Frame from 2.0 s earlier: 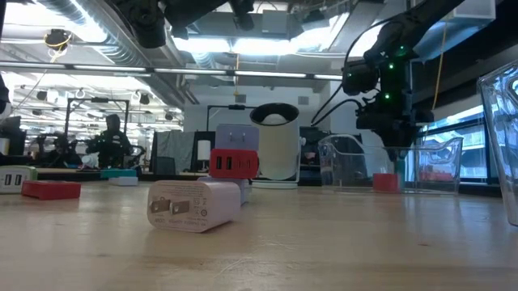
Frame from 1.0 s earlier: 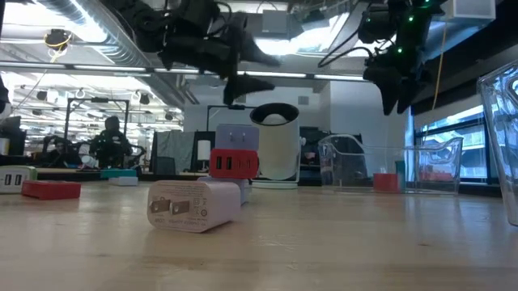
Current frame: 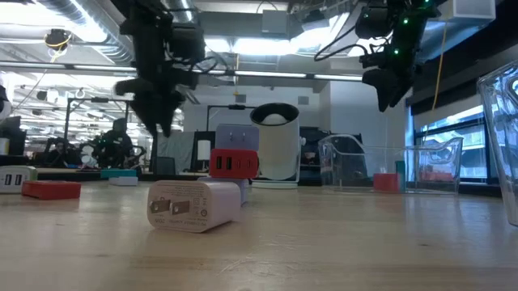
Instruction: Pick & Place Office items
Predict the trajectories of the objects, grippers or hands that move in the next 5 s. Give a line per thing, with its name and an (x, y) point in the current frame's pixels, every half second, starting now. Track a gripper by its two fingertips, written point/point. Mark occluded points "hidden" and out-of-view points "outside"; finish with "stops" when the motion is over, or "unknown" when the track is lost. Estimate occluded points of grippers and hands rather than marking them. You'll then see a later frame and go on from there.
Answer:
teal charger: (118, 173) (118, 173) (118, 173) (118, 173) (110, 174) (101, 175) (91, 176) (84, 179) stops
robot's left gripper: (166, 138)/(154, 139) (137, 154)/(119, 156) (138, 163)/(120, 167) (137, 165)/(120, 167) (138, 169)/(122, 171) (134, 178)/(117, 179) (130, 177)/(117, 178) (129, 175)/(117, 178) (111, 165)/(100, 164) (99, 176)/(84, 178) (109, 169)/(96, 172)

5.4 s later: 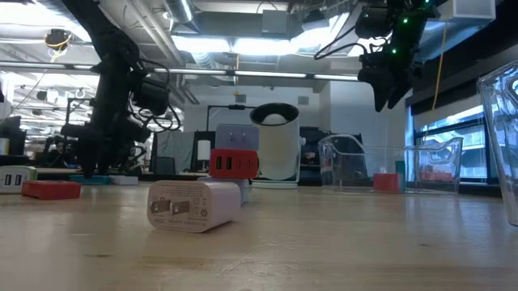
teal charger: (89, 179) (89, 179) (91, 179) (94, 179) (191, 98) hidden (262, 1) (281, 4) stops
robot's left gripper: (101, 175)/(88, 178) (104, 172)/(91, 176) (106, 179)/(95, 184) (105, 179)/(100, 182) (201, 98)/(204, 94) outside outside outside outside stops
robot's right gripper: (378, 111)/(390, 109) (378, 111)/(390, 109) (377, 112)/(389, 109) (377, 112)/(389, 109) (374, 111)/(386, 108) (326, 83)/(336, 90) (288, 7)/(290, 20) outside/(285, 10) outside/(284, 10) (276, 5)/(276, 24) (274, 7)/(274, 18)

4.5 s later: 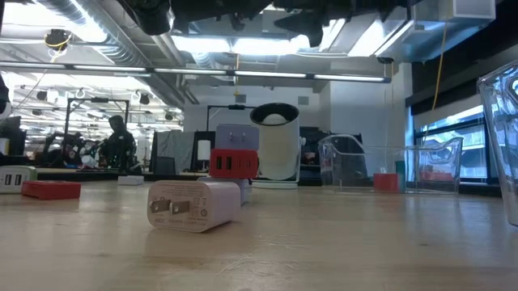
teal charger: (284, 3) (284, 3) (289, 9) (315, 40) (342, 71) (359, 107) (367, 131) (372, 143) (370, 168) (355, 183) (352, 185)
robot's left gripper: outside outside outside (281, 6)/outside (279, 40)/(289, 25) (274, 44)/(285, 29) (274, 44)/(285, 29) (274, 49)/(286, 36) (272, 53)/(284, 40) (254, 92)/(270, 83) (170, 146)/(192, 146)
robot's right gripper: (275, 6)/(276, 25) (274, 7)/(274, 18) (274, 6)/(274, 17) (282, 16)/(282, 27) (337, 79)/(342, 84) (367, 128)/(374, 130) (374, 153)/(383, 155) (375, 161)/(386, 163) (380, 166)/(392, 168) stops

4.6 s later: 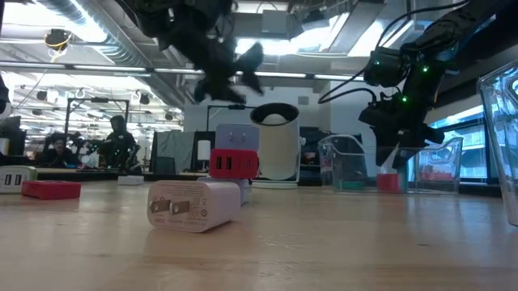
white charger: (130, 180) (130, 180) (130, 180) (143, 166) (175, 129) (207, 92) (232, 59) (244, 32) (267, 51) (280, 64) (282, 65)
robot's left gripper: (244, 106)/(261, 97) (156, 153)/(179, 155) (122, 173)/(151, 176) (115, 185)/(144, 186) (123, 185)/(138, 186) (181, 149)/(193, 145) (253, 41)/(259, 31) (242, 44)/(251, 41) (267, 68)/(276, 68) (280, 74)/(290, 75) (284, 70)/(293, 71)
robot's right gripper: (377, 165)/(394, 168) (376, 165)/(393, 169) (376, 165)/(393, 169) (376, 165)/(392, 168) (376, 165)/(393, 168) (370, 149)/(385, 154) (337, 96)/(351, 103) (299, 35)/(307, 54) (283, 34)/(290, 56) (282, 46)/(290, 67) (282, 49)/(291, 69)

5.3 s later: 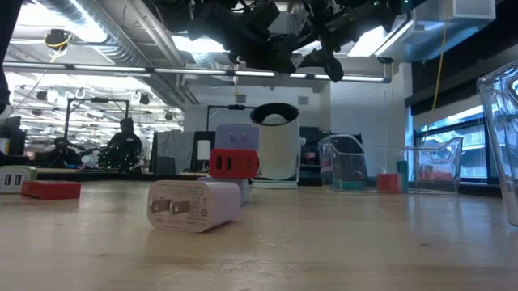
white charger: (282, 65) (284, 65) (290, 65) (319, 55) (351, 79) (372, 129) (380, 158) (380, 176) (379, 184) stops
red charger: (389, 183) (389, 183) (389, 183) (389, 183) (389, 183) (389, 183) (396, 185) (401, 187) stops
robot's left gripper: (284, 70)/(293, 71) (283, 69)/(294, 70) (279, 69)/(294, 69) (271, 78)/(286, 80) (270, 80)/(286, 81) (269, 83)/(284, 84) (270, 83)/(287, 80) (274, 81)/(292, 76) (226, 111)/(247, 105) (98, 148)/(127, 153) (21, 160)/(62, 170)
robot's right gripper: (285, 55)/(290, 68) (288, 61)/(290, 66) (293, 62)/(296, 67) (320, 47)/(322, 52) (351, 72)/(354, 75) (367, 133)/(371, 136) (376, 156)/(380, 157) (375, 159)/(383, 162) (373, 150)/(387, 155) (367, 129)/(382, 140) (364, 126)/(379, 138)

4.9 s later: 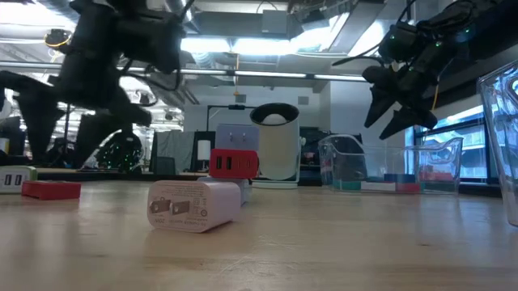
light green charger: (16, 179) (15, 179) (31, 174) (102, 148) (220, 82) (262, 31) (279, 16) (294, 12) (304, 6) (312, 3) (312, 5)
robot's left gripper: (34, 159)/(72, 169) outside/(32, 170) outside/(37, 192) (107, 153)/(127, 148) (227, 96)/(240, 84) (271, 23)/(277, 7) (280, 21)/(286, 9) (294, 10)/outside (314, 1)/outside stops
robot's right gripper: (365, 127)/(380, 139) (364, 126)/(379, 138) (364, 126)/(379, 138) (364, 126)/(379, 138) (362, 125)/(378, 138) (338, 94)/(345, 111) outside/(313, 20) outside/(309, 16) outside/(302, 6) outside/(302, 1) outside

